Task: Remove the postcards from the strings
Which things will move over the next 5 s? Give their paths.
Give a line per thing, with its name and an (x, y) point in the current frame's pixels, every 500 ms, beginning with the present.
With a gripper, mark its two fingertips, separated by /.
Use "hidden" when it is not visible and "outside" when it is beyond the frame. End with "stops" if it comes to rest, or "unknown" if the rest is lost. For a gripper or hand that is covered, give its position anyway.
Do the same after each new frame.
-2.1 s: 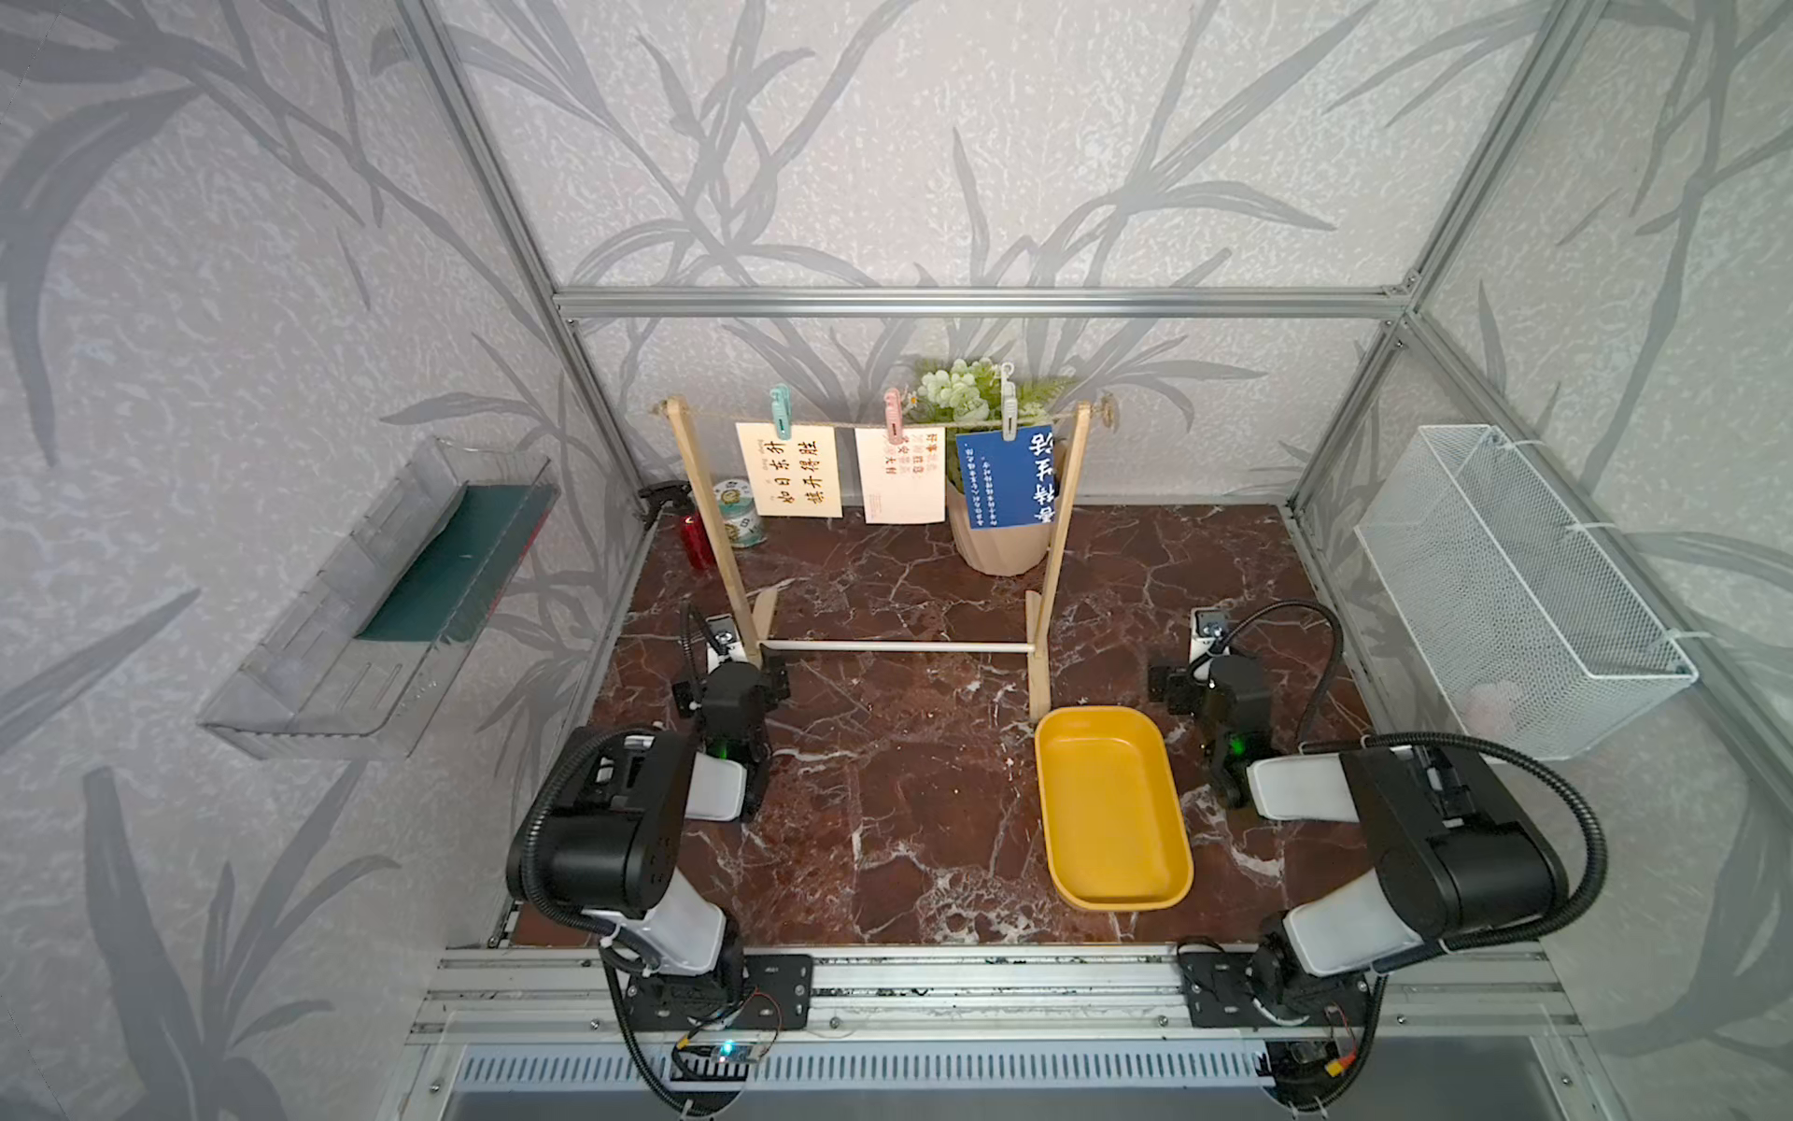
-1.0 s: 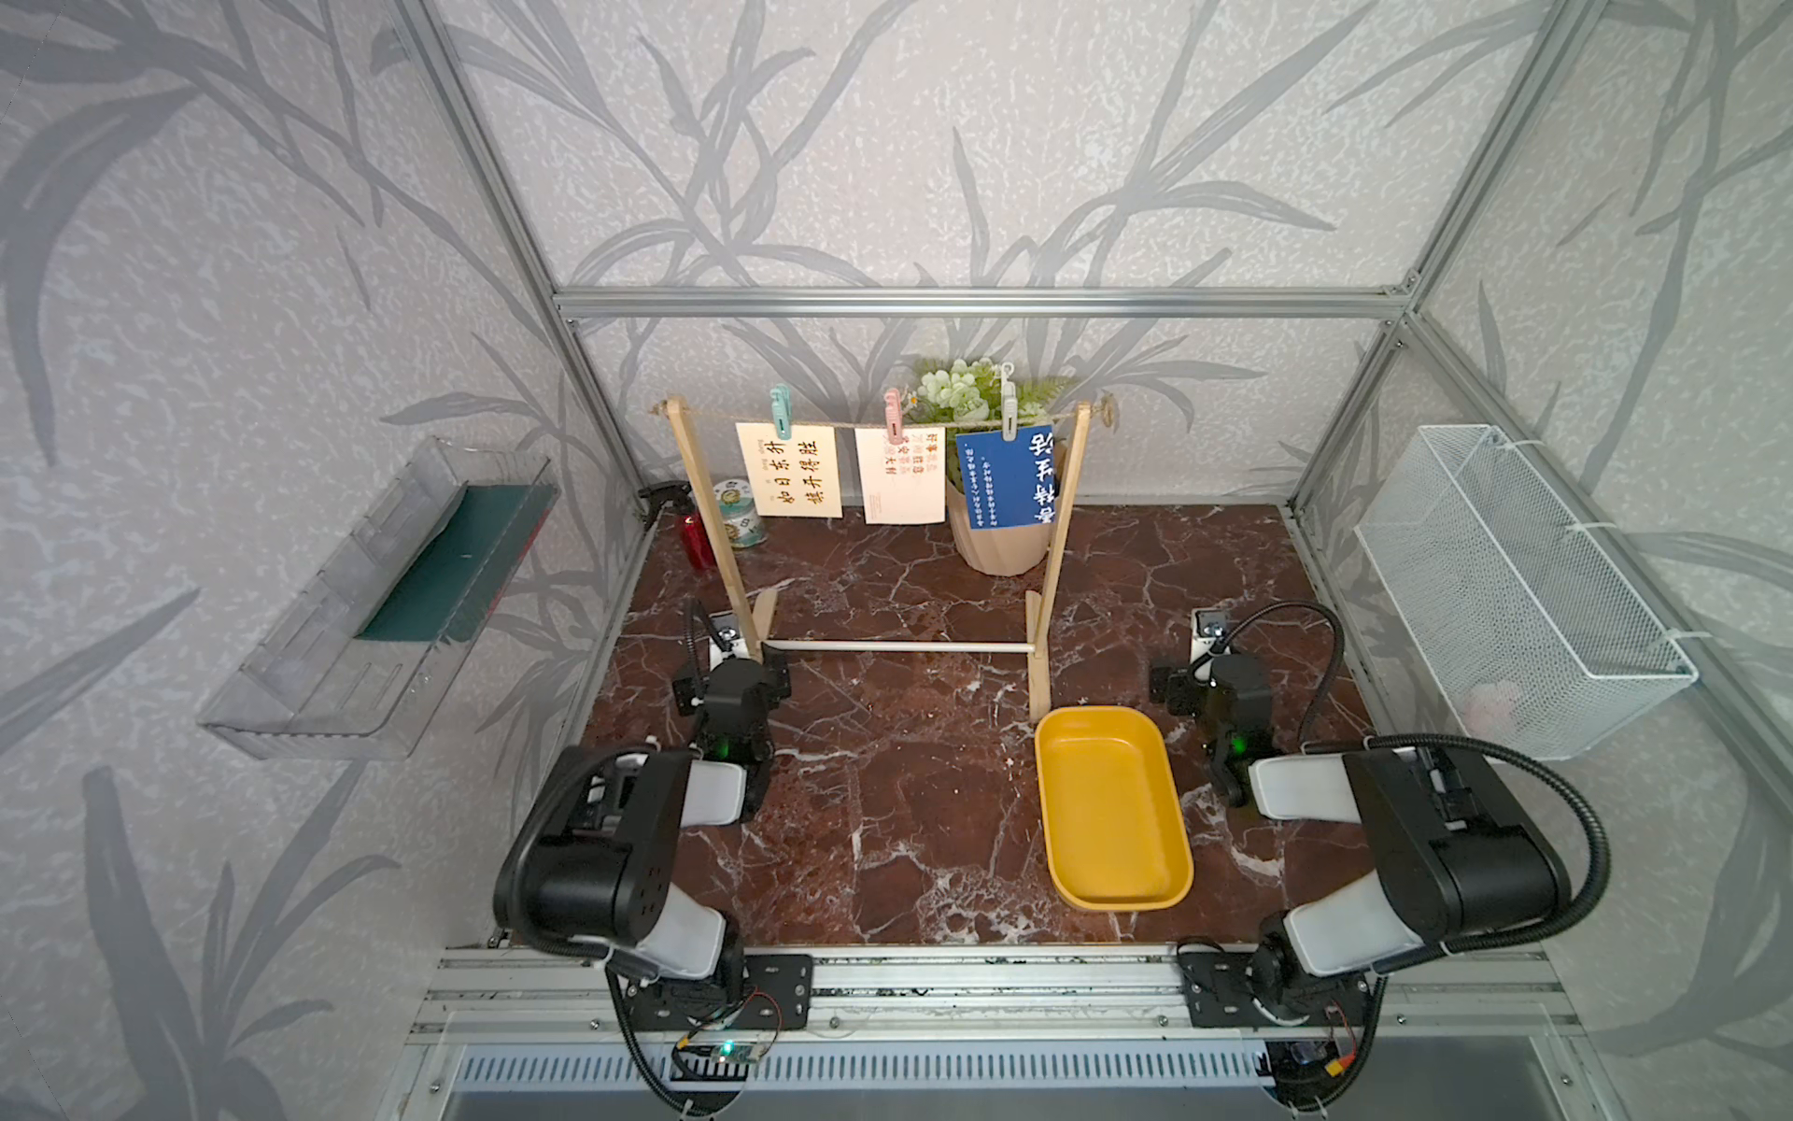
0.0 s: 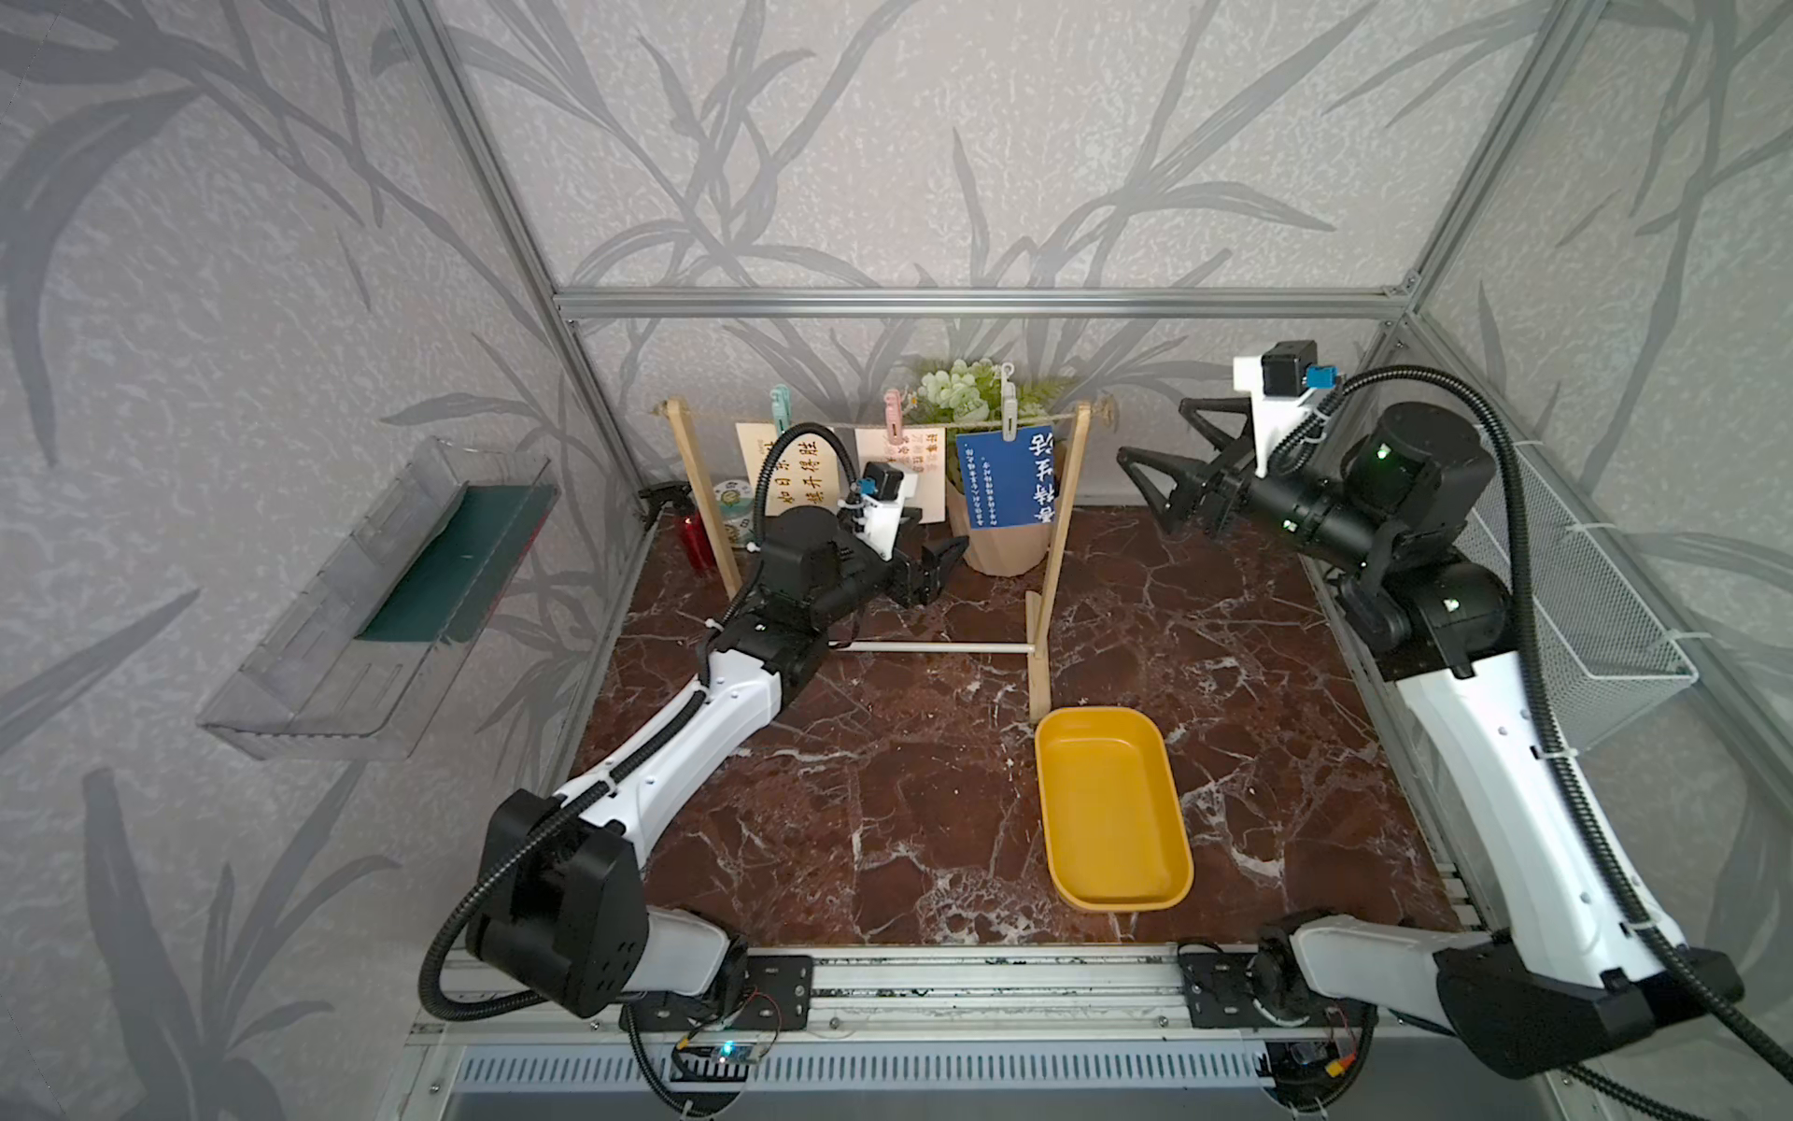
robot's left gripper: (924, 515)/(968, 542) (961, 505)/(995, 535) (977, 489)/(1004, 514) (992, 503)/(999, 511) (995, 512)/(996, 513) (991, 520)/(992, 521) (993, 526)/(993, 526) (996, 530)/(996, 530) (989, 534)/(989, 535) (976, 514)/(987, 532) (971, 509)/(991, 538)
robot's right gripper: (1121, 453)/(1179, 408) (1085, 463)/(1132, 411) (1078, 453)/(1122, 396) (1042, 395)/(1095, 330) (1008, 416)/(1055, 358) (988, 429)/(1022, 373) (996, 408)/(1022, 357) (996, 404)/(1012, 357) (1054, 379)/(1092, 319) (1092, 456)/(1128, 422) (1054, 500)/(1084, 465)

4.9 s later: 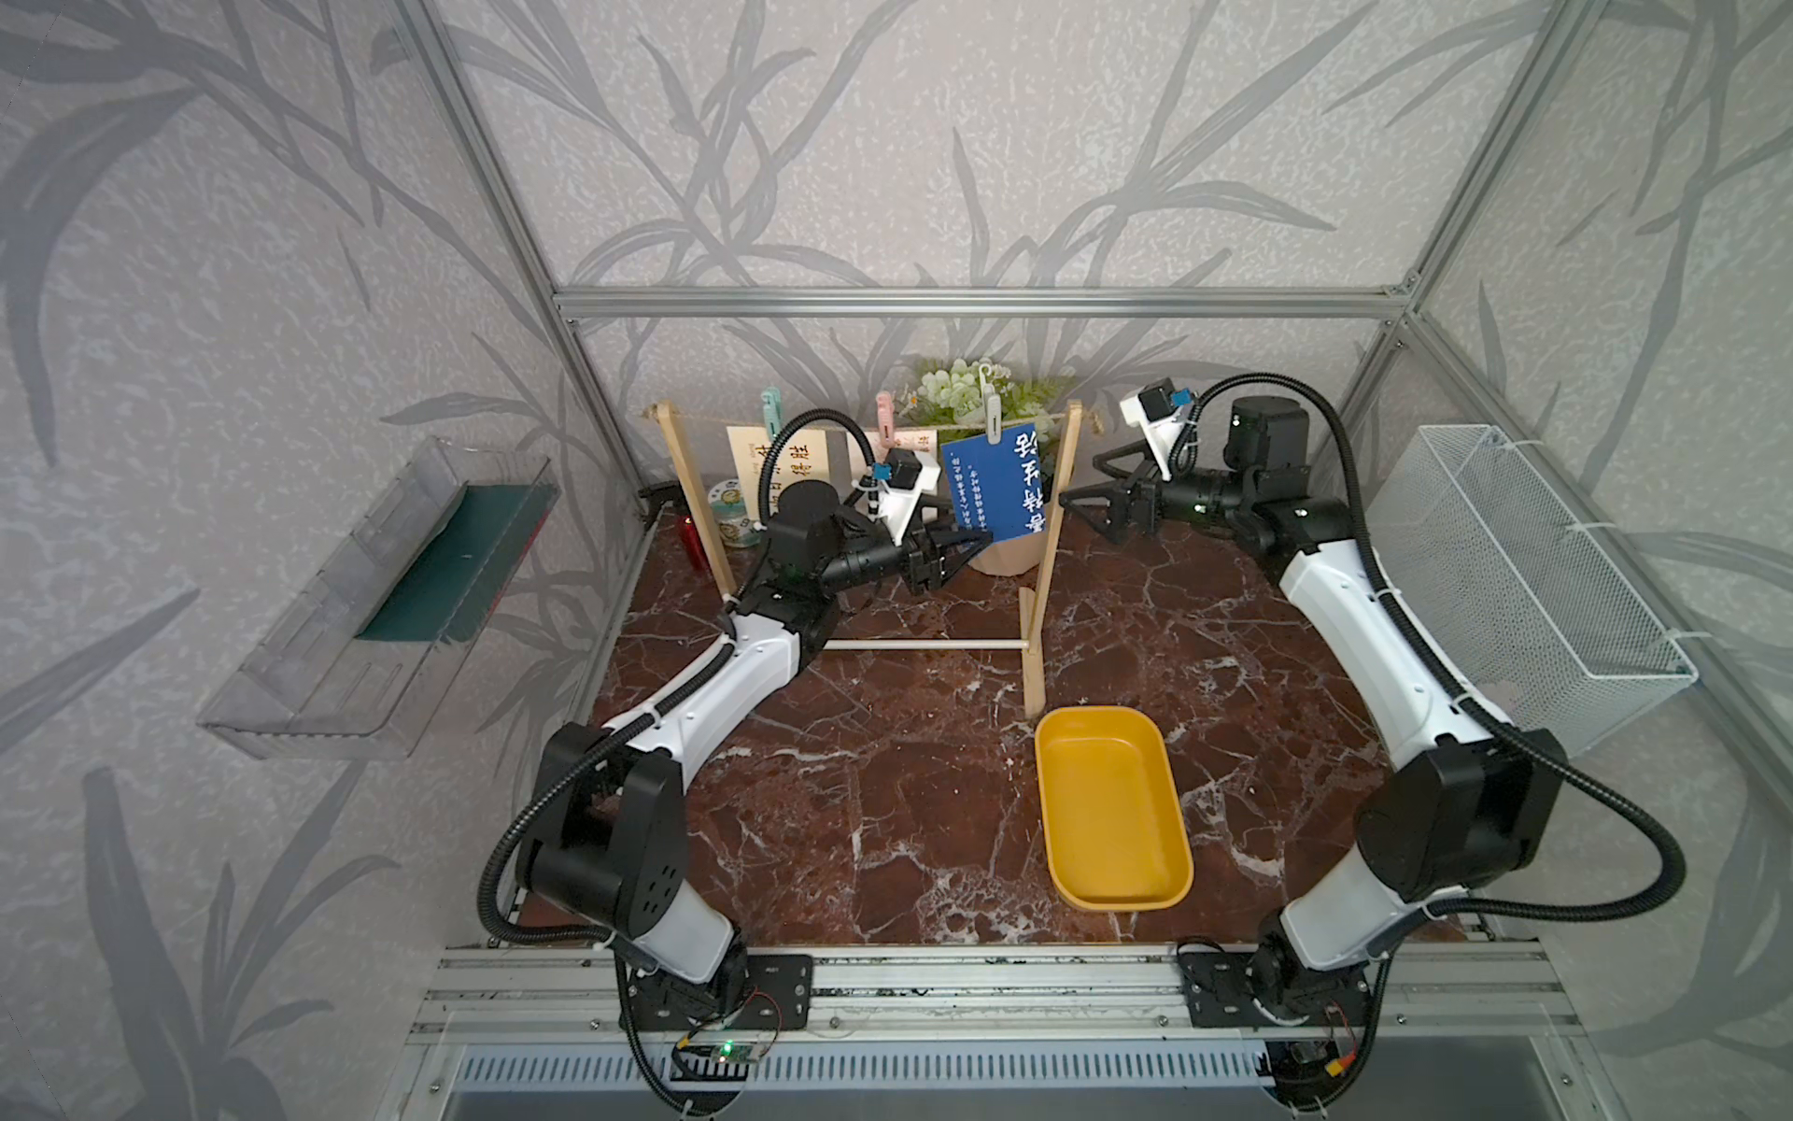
blue postcard: (992, 488) (983, 485) (967, 499) (969, 516) stops
white clothespin: (992, 412) (983, 412) (964, 426) (964, 441) stops
robot's right gripper: (1060, 500)/(1091, 465) (1022, 511)/(1039, 473) (1011, 533)/(1022, 498) (1022, 544)/(1044, 494) (1012, 376)/(1056, 306) (945, 436)/(986, 381) (940, 446)/(978, 392) (924, 451)/(952, 403) (928, 454)/(963, 404) (924, 449)/(960, 399) (923, 430)/(953, 396)

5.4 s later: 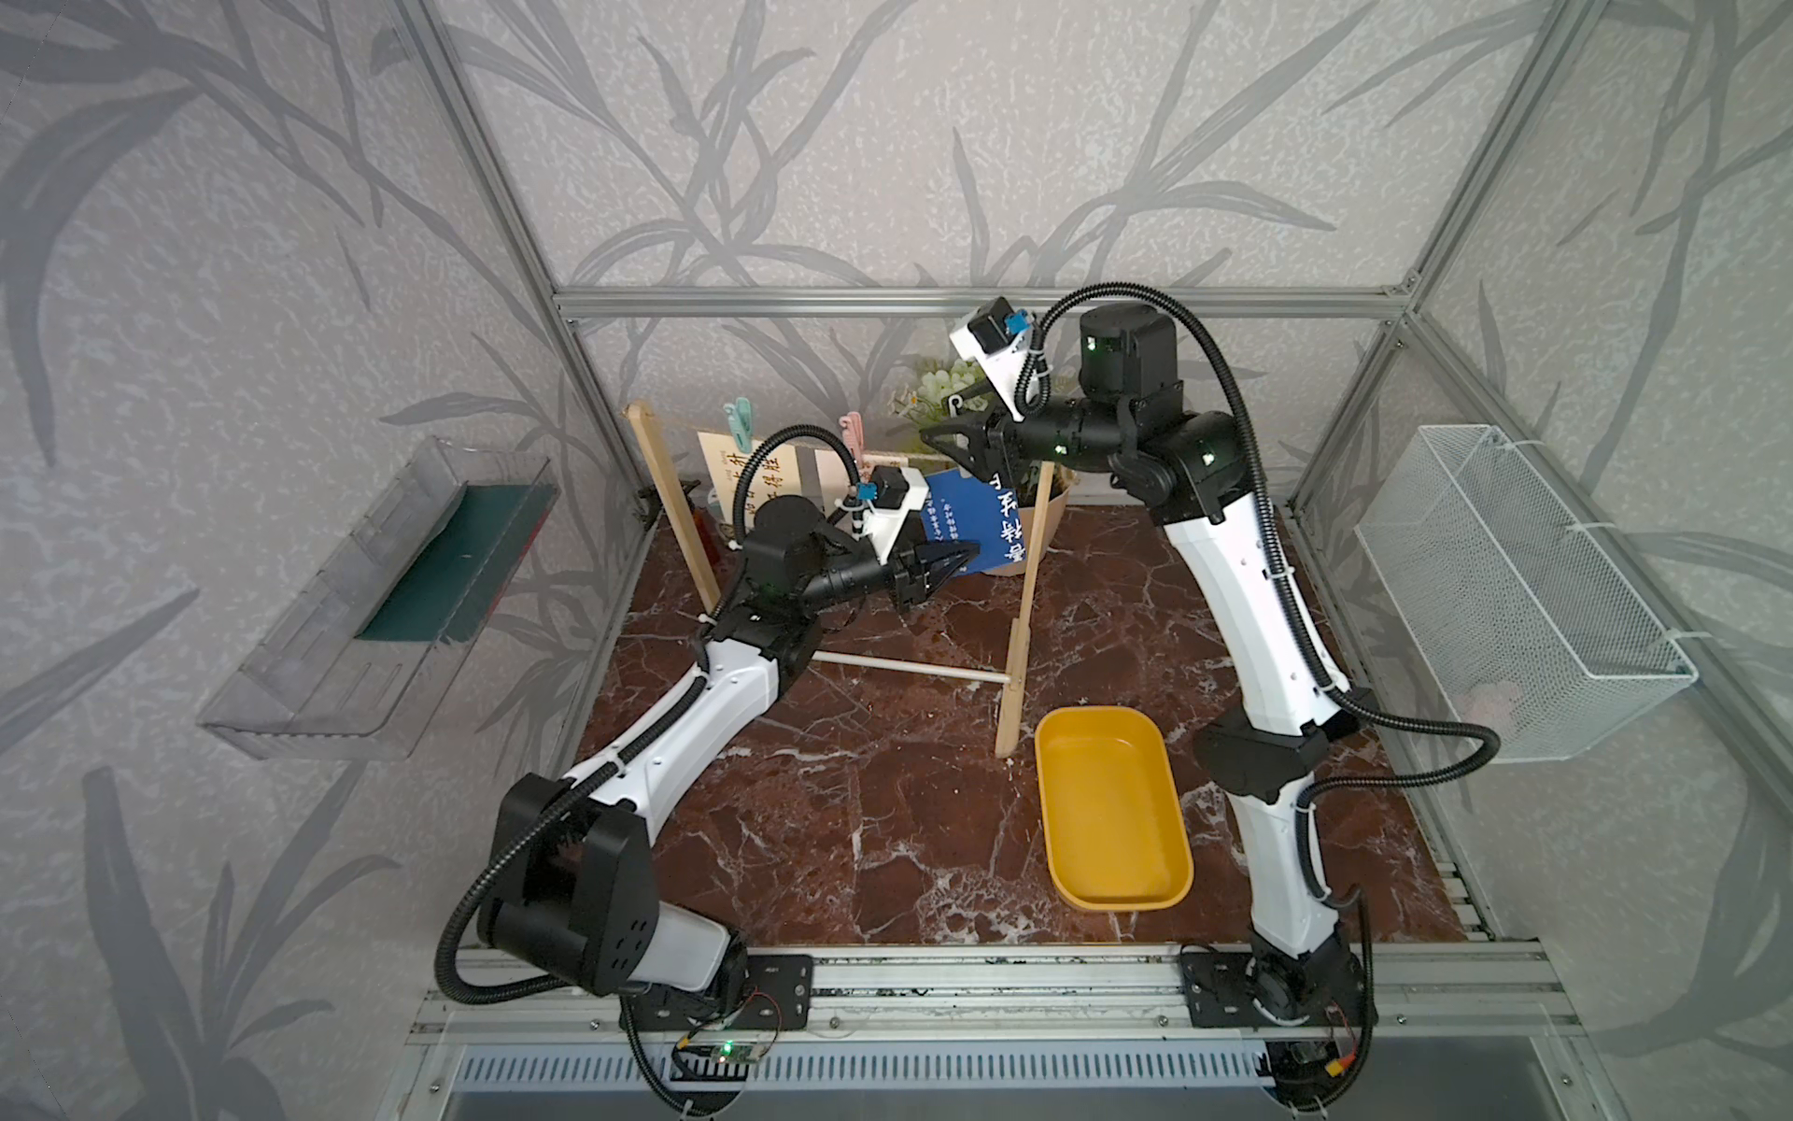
robot's right gripper: (920, 437)/(940, 410) (917, 448)/(934, 422) (924, 448)/(938, 425) (927, 448)/(940, 425) (925, 449)/(940, 423) (933, 442)/(944, 423) (939, 450)/(958, 413) (958, 450)/(980, 403) (952, 448)/(974, 400) (937, 461)/(955, 416) (942, 444)/(945, 434)

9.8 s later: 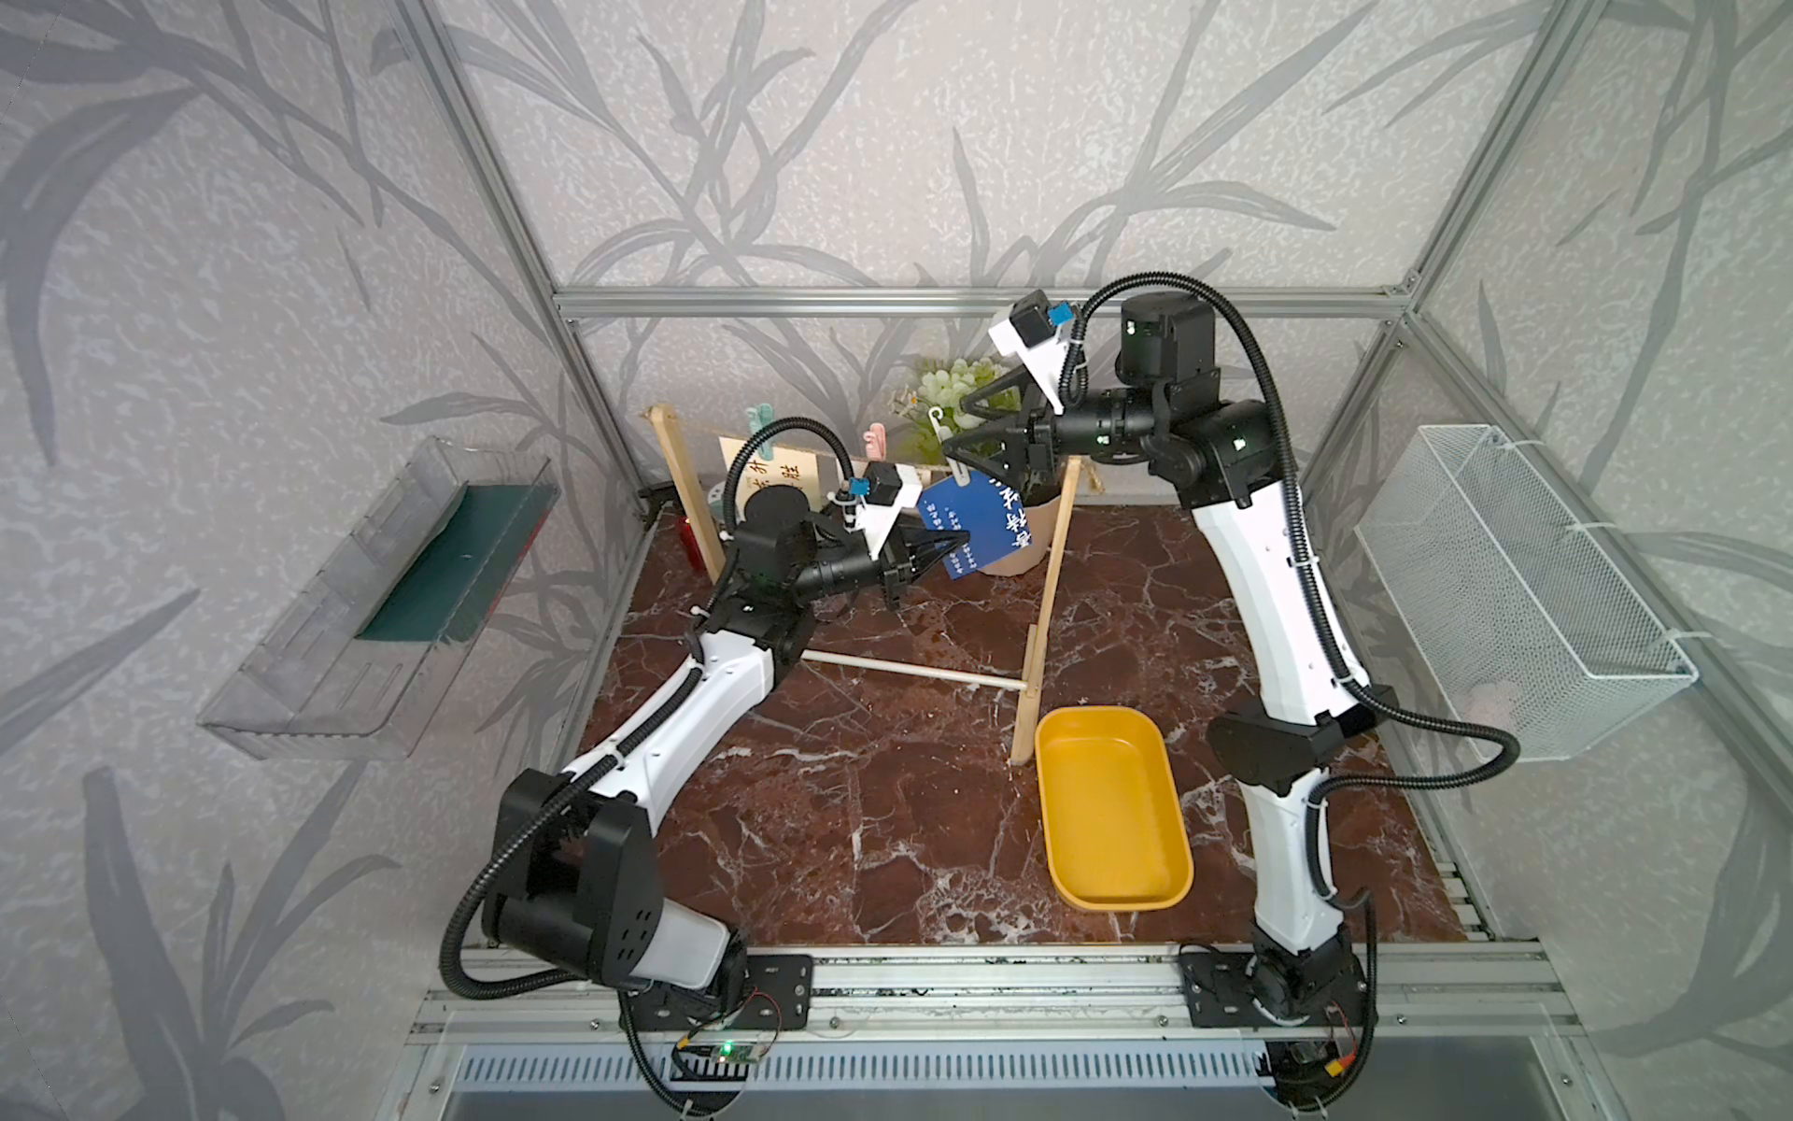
white clothespin: (950, 446) (950, 448) (950, 448) (950, 451) (951, 459) (952, 466) (952, 474) (952, 474) (952, 462) (953, 467) (955, 485)
robot's right gripper: (944, 448)/(960, 409) (936, 459)/(945, 423) (933, 448)/(949, 413) (931, 465)/(943, 426) (932, 470)/(940, 434) (931, 486)/(939, 455) (938, 484)/(944, 466) (936, 485)/(941, 469) (934, 469)/(939, 455) (944, 415)/(945, 413) (958, 418)/(959, 416)

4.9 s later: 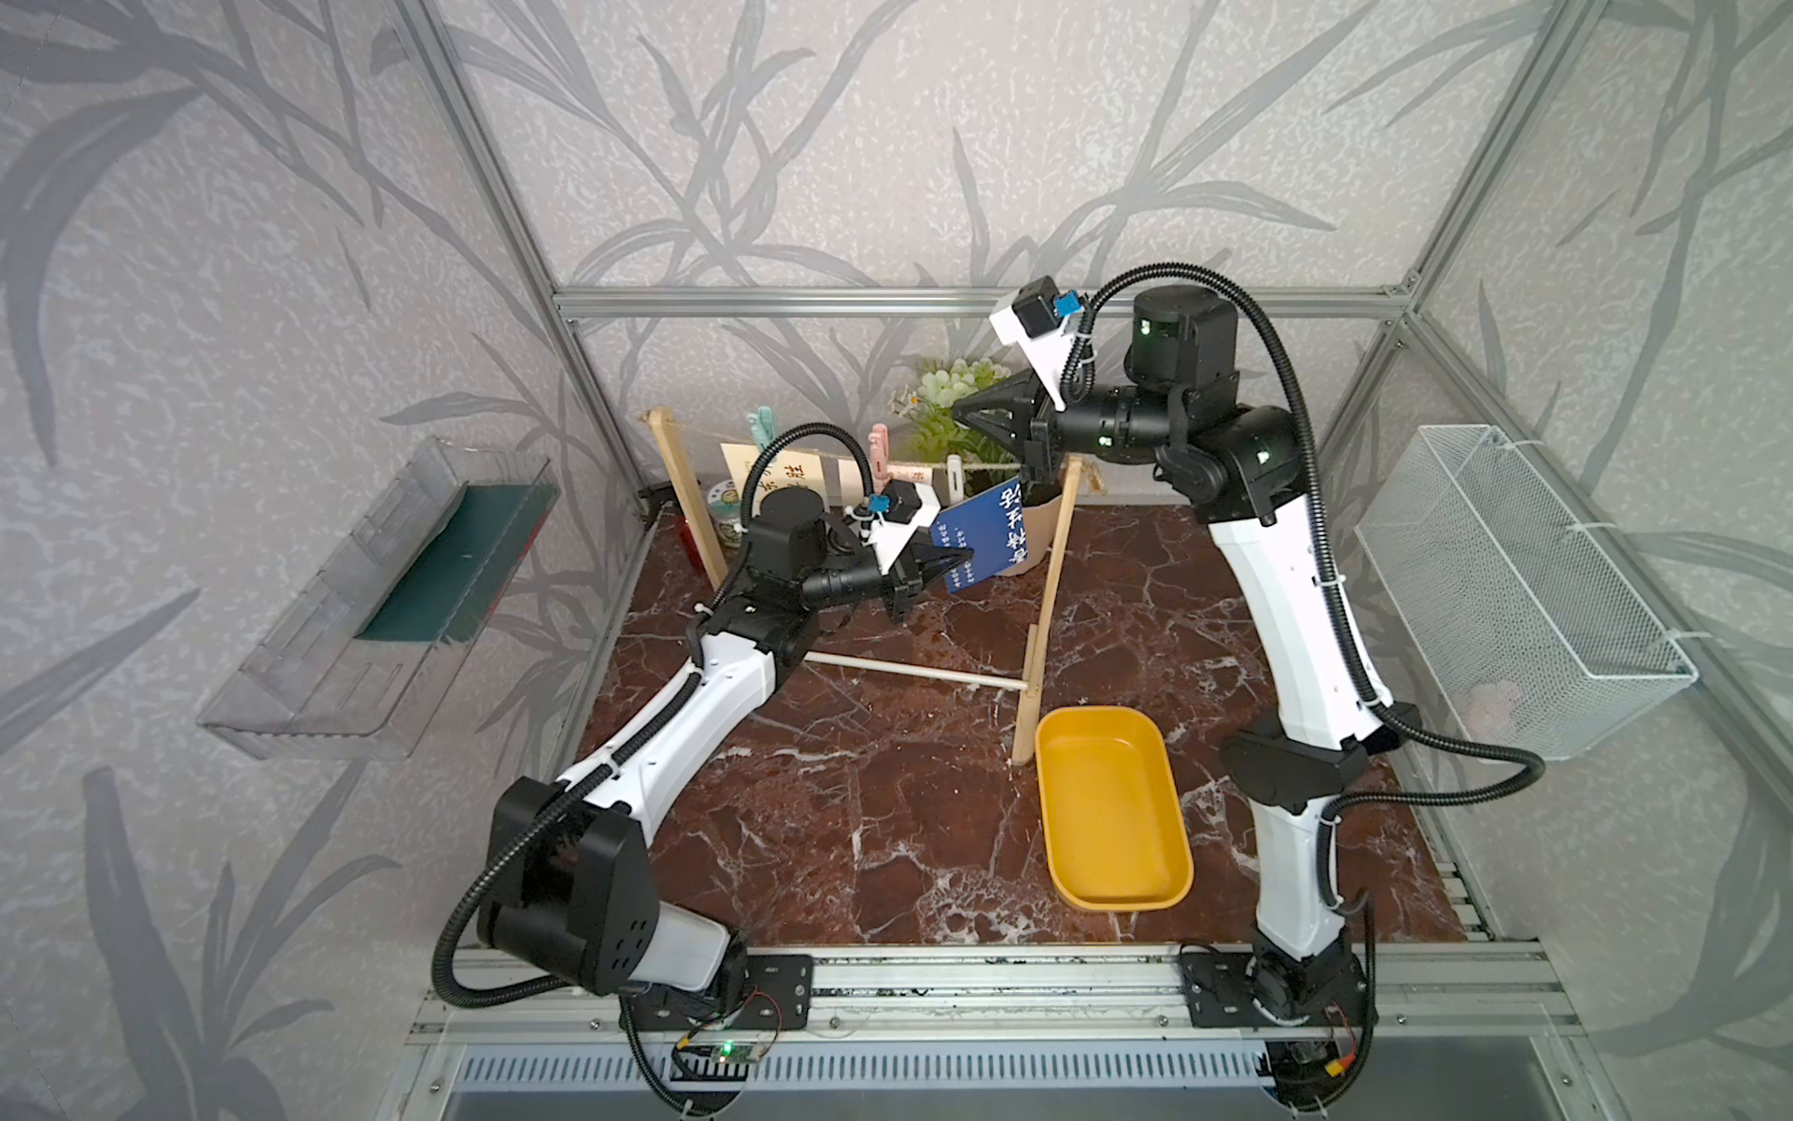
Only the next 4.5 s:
blue postcard: (978, 535) (972, 572) (973, 672) (975, 773) (973, 820) stops
robot's left gripper: (970, 553)/(971, 553) (964, 591)/(964, 592) (999, 688)/(999, 689) (974, 779)/(974, 779) (932, 822)/(969, 823) (922, 679)/(970, 706) (899, 530)/(949, 569) (931, 480)/(974, 517) (951, 459)/(986, 498) (964, 462)/(986, 491)
robot's right gripper: (954, 413)/(955, 411) (993, 423)/(994, 421) (1070, 531)/(1085, 513) (1109, 629)/(1140, 605) (1104, 616)/(1136, 593) (1099, 627)/(1130, 604) (1086, 680)/(1111, 658) (1089, 675)/(1113, 654) (1076, 689)/(1096, 668) (1074, 691)/(1094, 670)

